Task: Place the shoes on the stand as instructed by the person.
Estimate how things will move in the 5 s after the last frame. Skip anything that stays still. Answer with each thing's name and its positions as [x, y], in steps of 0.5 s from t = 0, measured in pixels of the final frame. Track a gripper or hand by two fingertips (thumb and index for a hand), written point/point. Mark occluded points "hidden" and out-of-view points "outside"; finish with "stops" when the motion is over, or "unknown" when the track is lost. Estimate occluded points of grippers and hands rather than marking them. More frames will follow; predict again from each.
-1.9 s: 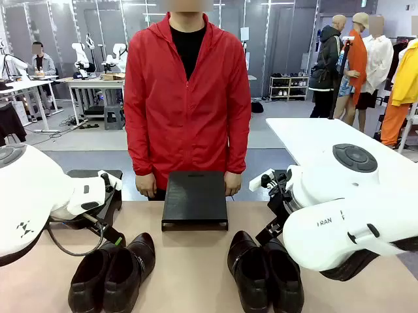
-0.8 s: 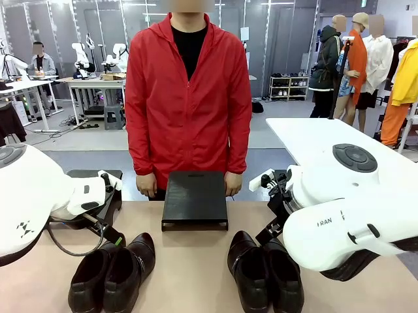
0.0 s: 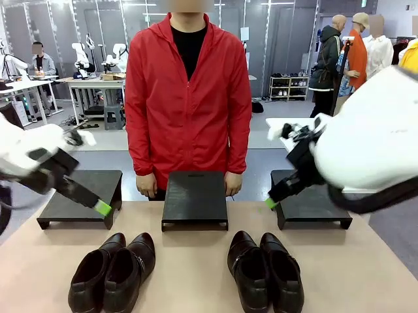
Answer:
hand on the left: [155, 193]/[152, 198] [155, 193]/[152, 198] [155, 193]/[152, 198] [156, 192]/[153, 197] [159, 190]/[157, 194] [164, 184]/[162, 189] [133, 60]/[124, 58] [121, 90]/[107, 95] [116, 152]/[98, 165] [114, 155]/[98, 170] [119, 152]/[100, 165]
hand on the right: [227, 192]/[229, 196] [227, 192]/[229, 196] [227, 192]/[229, 196] [227, 193]/[230, 197] [230, 192]/[232, 197] [236, 192]/[238, 196] [235, 194]/[237, 199] [231, 196]/[233, 201] [227, 197]/[231, 202] [227, 197]/[231, 202] [231, 197]/[234, 202]
robot's left gripper: [108, 213]/[91, 203] [24, 184]/[29, 190] outside outside outside outside outside outside outside outside outside
robot's right gripper: [291, 194]/[267, 206] [346, 177]/[330, 170] outside outside outside stops

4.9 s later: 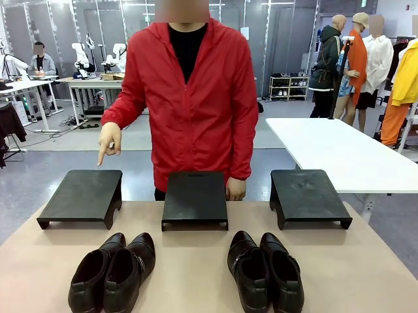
pair of black dress shoes: [112, 274] [112, 274] [112, 274] [112, 274] [112, 274] [112, 274] [112, 274] [112, 274] [112, 274] [112, 274] [103, 260]
hand on the left: [118, 153]/[99, 166] [125, 150]/[105, 160] [132, 148]/[109, 156] [132, 150]/[110, 159] [128, 151]/[106, 161] stops
hand on the right: [227, 198]/[231, 202] [246, 196]/[249, 201] [258, 195]/[261, 200] [247, 195]/[250, 200] [237, 195]/[239, 200] stops
robot's left gripper: outside [31, 163]/[10, 184] [90, 214]/[56, 220] [105, 255]/[69, 257] [114, 249]/[79, 252] [115, 248]/[80, 251] [119, 258]/[85, 259] [125, 270]/[90, 273] [116, 279]/[105, 280] [114, 281]/[107, 281] [105, 257]/[102, 257]

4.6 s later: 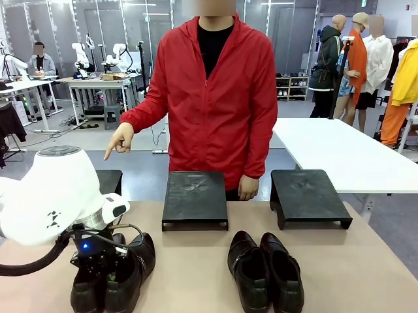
pair of black dress shoes: [112, 274] [101, 256] [90, 239] [78, 222] [79, 196] [80, 170] [84, 173] [85, 181] [85, 185] stops
hand on the left: [127, 151]/[105, 160] [127, 150]/[105, 159] [127, 150]/[105, 159] [127, 149]/[105, 158] [127, 149]/[105, 158] [127, 148]/[106, 157] [126, 147]/[103, 154] [124, 145]/[101, 152] [124, 144]/[101, 151] [126, 144]/[103, 151] [142, 155]/[129, 161]
robot's left gripper: [112, 281]/[108, 281] [99, 246]/[96, 246] [80, 229]/[77, 229] [77, 228]/[74, 228] [59, 183]/[56, 183] [76, 178]/[74, 178] [80, 179]/[78, 179] [82, 187]/[80, 187] [83, 189]/[78, 188] [92, 184]/[66, 184] [90, 180]/[64, 179]

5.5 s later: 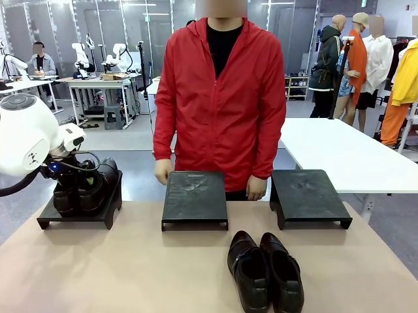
hand on the left: [170, 179]/[165, 185] [186, 181]/[181, 188] [193, 183]/[188, 189] [182, 188]/[177, 195] [170, 194]/[165, 201] [161, 199]/[157, 206] [160, 200]/[155, 207] [160, 200]/[155, 207] [158, 200]/[154, 207] stops
hand on the right: [248, 195]/[250, 200] [257, 194]/[260, 200] [265, 193]/[267, 199] [253, 192]/[256, 198] [242, 192]/[244, 196] [234, 192]/[235, 196] [241, 183]/[246, 188] [278, 52]/[293, 36] [265, 112]/[285, 111] [256, 148]/[278, 157] [254, 148]/[276, 159]
robot's left gripper: [90, 181]/[63, 181] [90, 181]/[63, 181] [90, 180]/[63, 180] [60, 173]/[36, 178] outside outside outside stops

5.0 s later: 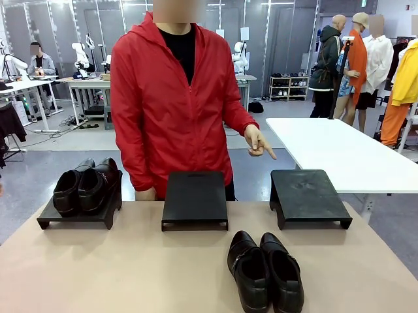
pair of black dress shoes: [266, 273] [266, 273] [266, 273] [266, 273] [266, 273] [266, 273] [266, 273] [263, 273] [268, 267] [292, 250] [316, 232]
hand on the left: [156, 200]/[152, 207] [171, 198]/[167, 205] [174, 196]/[170, 203] [178, 196]/[174, 203] stops
hand on the right: [254, 148]/[276, 159] [258, 145]/[279, 156] [259, 144]/[280, 156] [260, 143]/[280, 156] [261, 143]/[281, 156] [260, 142]/[280, 155] [258, 142]/[279, 155] [257, 141]/[278, 154] [257, 141]/[278, 154] [258, 140]/[279, 152] [259, 139]/[279, 151]
robot's right gripper: outside [382, 224]/[364, 216] [327, 236]/[298, 234] [293, 249]/[261, 247] [287, 256]/[254, 257] [287, 272]/[255, 274] [279, 287]/[259, 289] [269, 285]/[264, 286] [274, 275]/[271, 275] [316, 232]/[313, 232] [341, 218]/[338, 218]

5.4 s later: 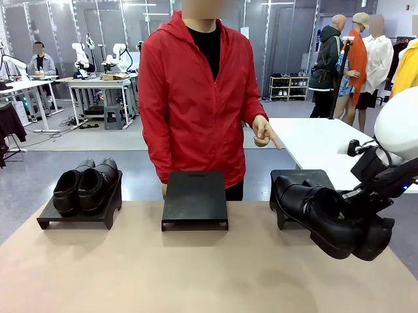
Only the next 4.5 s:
pair of black dress shoes: [334, 218] [323, 198] [311, 178] [308, 178] [307, 182] [306, 185] stops
hand on the left: [178, 194]/[174, 202] [178, 194]/[174, 202] [178, 194]/[174, 202] [178, 194]/[174, 202] [178, 194]/[174, 202] [179, 194]/[175, 201] [180, 192]/[176, 200] [181, 189]/[178, 197] [183, 186]/[180, 194] [190, 184]/[187, 191]
hand on the right: [259, 138]/[280, 149] [258, 134]/[280, 145] [258, 131]/[280, 141] [258, 131]/[280, 141] [258, 131]/[281, 142] [259, 132]/[281, 143] [259, 139]/[278, 150] [257, 156]/[268, 163] [255, 173]/[258, 177] [253, 181]/[255, 185]
robot's right gripper: [342, 225]/[339, 225] [338, 200]/[335, 200] [317, 180]/[314, 180] [308, 184]/[305, 184] [308, 190]/[306, 189] [311, 192]/[309, 191] [317, 193]/[303, 192] [320, 188]/[302, 187] [327, 178]/[301, 176] [324, 180]/[298, 179]

